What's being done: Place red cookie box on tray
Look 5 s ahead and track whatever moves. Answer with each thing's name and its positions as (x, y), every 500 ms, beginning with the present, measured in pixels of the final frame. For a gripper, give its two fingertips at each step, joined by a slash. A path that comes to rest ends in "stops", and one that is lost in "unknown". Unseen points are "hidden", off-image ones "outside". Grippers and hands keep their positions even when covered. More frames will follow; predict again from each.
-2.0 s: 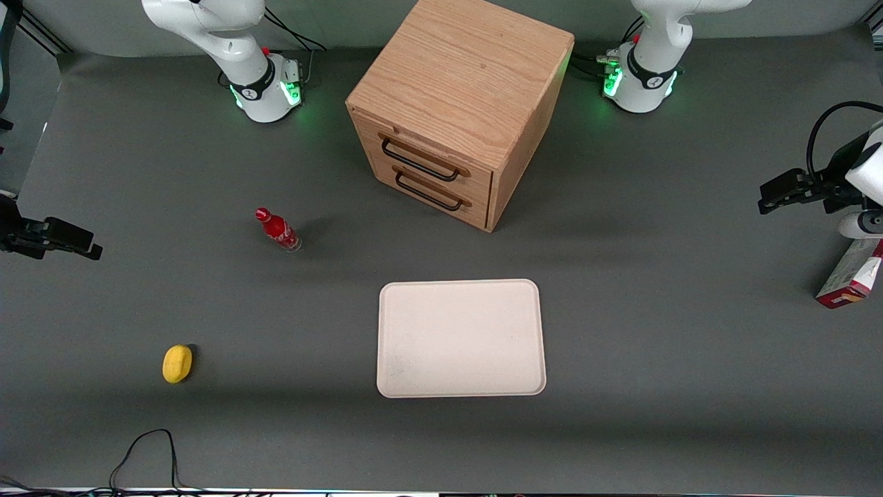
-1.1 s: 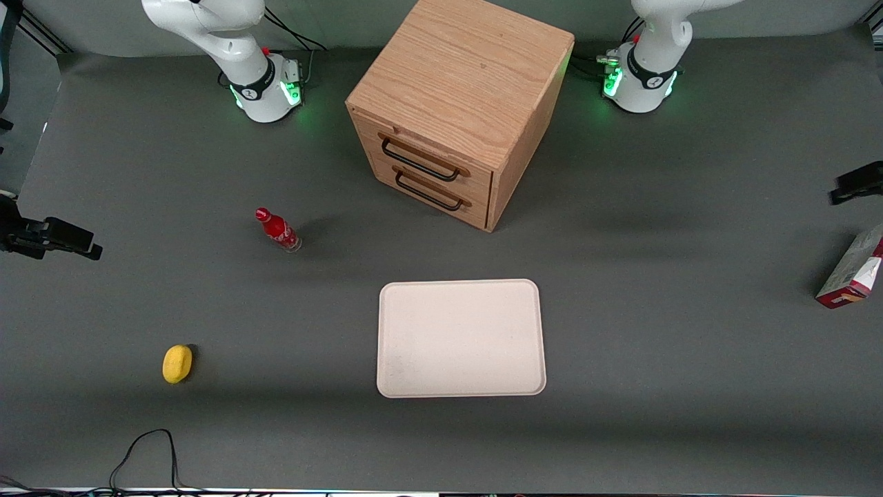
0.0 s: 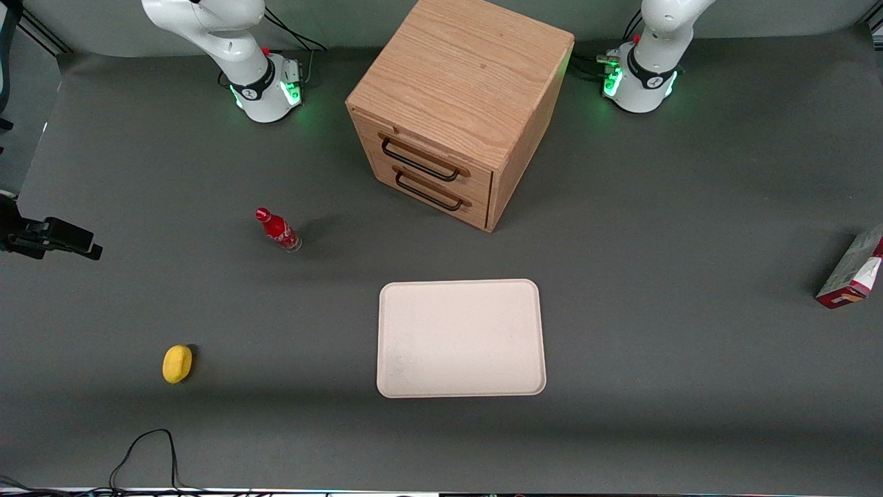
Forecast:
red cookie box: (855, 269) (855, 269) (855, 269) (855, 269) (855, 269) (855, 269) (853, 268) (874, 269) hidden hidden hidden
gripper: outside outside outside (879, 221)/outside (860, 236)/outside (856, 245)/outside (871, 256)/(874, 258) outside outside outside outside

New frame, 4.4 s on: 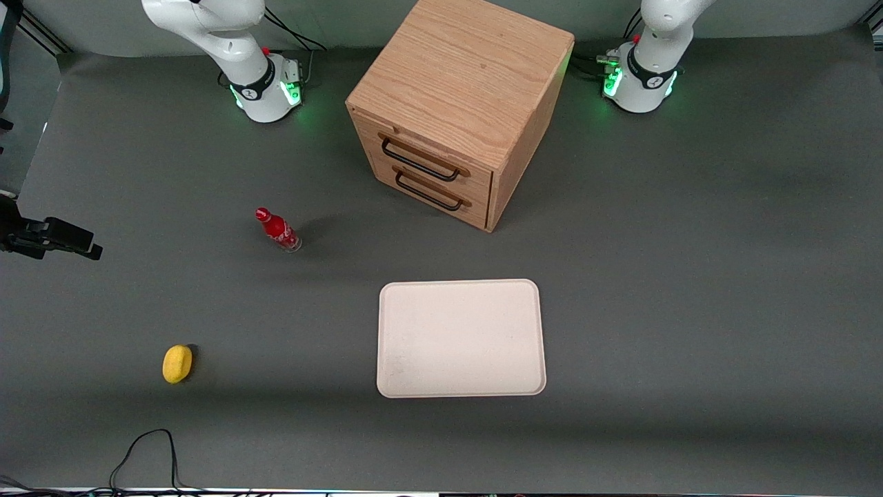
red cookie box: hidden hidden hidden (637, 240) (597, 260) (557, 279) (533, 300) (525, 313) (523, 320) (525, 327) (524, 331)
gripper: outside outside (776, 234)/(777, 234) (622, 228)/(623, 228) (552, 214)/(554, 214) (534, 263)/(535, 263) (528, 297)/(529, 297) (524, 310)/(525, 310) (520, 318)/(521, 318) (521, 323)/(522, 323) (516, 327)/(530, 326)

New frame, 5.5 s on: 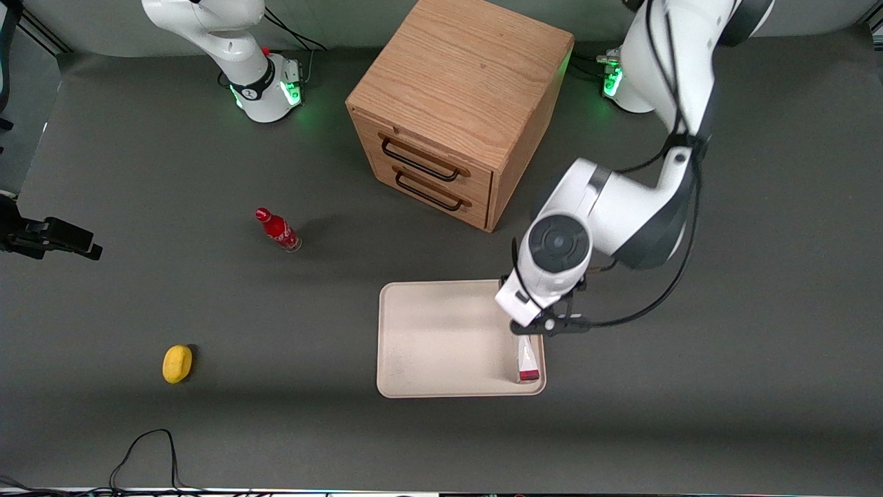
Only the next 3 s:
gripper: (517, 291)/(562, 289) (557, 224)/(614, 220) (663, 196)/(724, 193) (734, 208)/(793, 204) (764, 217)/(823, 212) (772, 220)/(832, 216) (758, 213)/(818, 213)

